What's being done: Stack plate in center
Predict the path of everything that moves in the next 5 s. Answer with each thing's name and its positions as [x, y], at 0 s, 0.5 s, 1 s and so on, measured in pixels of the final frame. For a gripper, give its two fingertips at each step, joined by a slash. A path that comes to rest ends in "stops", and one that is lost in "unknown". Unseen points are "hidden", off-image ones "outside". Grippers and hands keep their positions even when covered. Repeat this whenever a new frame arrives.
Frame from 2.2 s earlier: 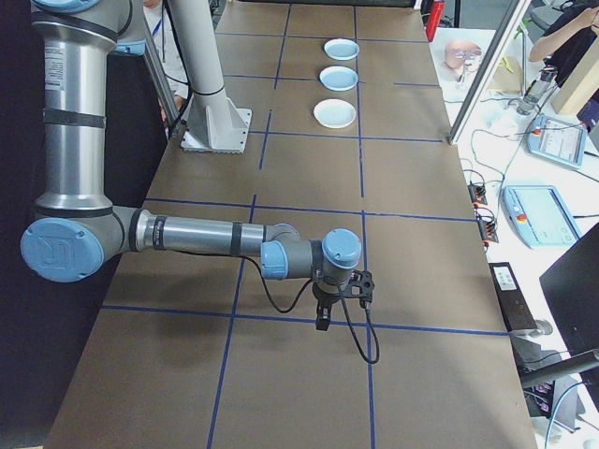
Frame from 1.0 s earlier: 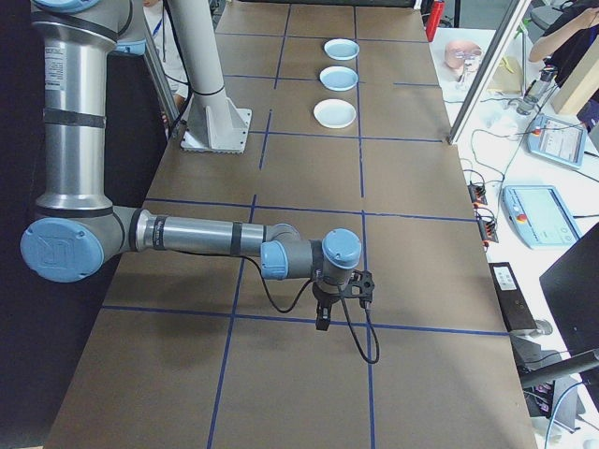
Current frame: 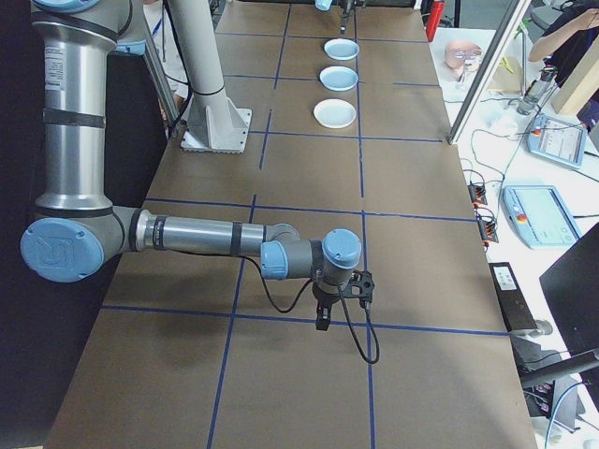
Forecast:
light blue plate: [342, 49] [342, 49] [342, 49] [342, 49] [342, 49] [343, 48] [344, 47] [344, 50] [343, 59] [342, 67] [340, 72]
right gripper: [343, 34]/[343, 30] [341, 37]/[342, 33] [342, 39]/[343, 36] [343, 41]/[344, 37] [343, 43]/[344, 40] [344, 42]/[344, 39] [345, 40]/[346, 38] [346, 43]/[346, 41] [345, 52]/[345, 50] [343, 60]/[343, 58] [342, 65]/[342, 63]

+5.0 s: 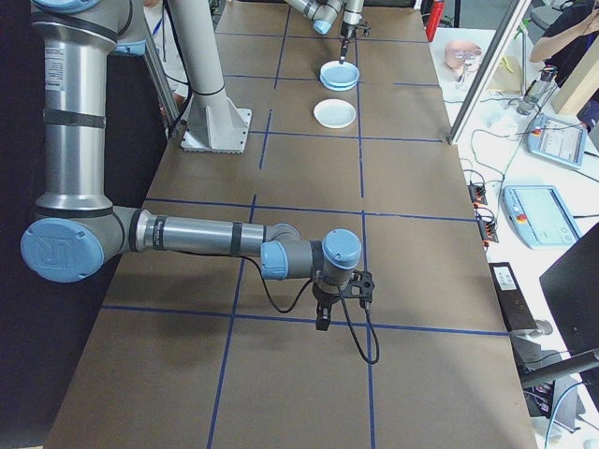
right gripper: [342, 65]/[342, 63] [341, 65]/[342, 63] [341, 66]/[342, 63] [343, 66]/[344, 61] [340, 77]/[340, 73] [337, 89]/[337, 84] [336, 97]/[336, 93] [336, 101]/[336, 97] [337, 102]/[337, 99] [337, 103]/[337, 100] [342, 97]/[342, 96]

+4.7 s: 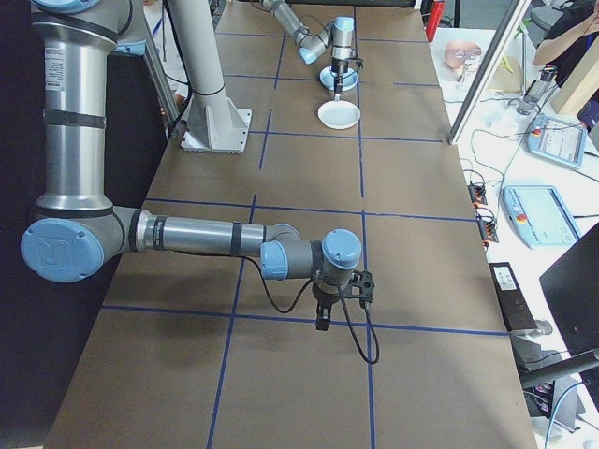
white plate: [339, 114] [347, 106] [350, 95] [346, 79] [342, 69] [339, 68] [340, 69] [341, 70] [341, 72] stops
right gripper: [337, 103]/[337, 101] [344, 94]/[344, 93] [348, 83]/[348, 81] [346, 67]/[346, 65] [343, 58]/[343, 56] [341, 58]/[341, 56] [342, 58]/[342, 56] [344, 57]/[344, 55] [346, 48]/[346, 45] [347, 39]/[347, 36] [349, 31]/[349, 27]

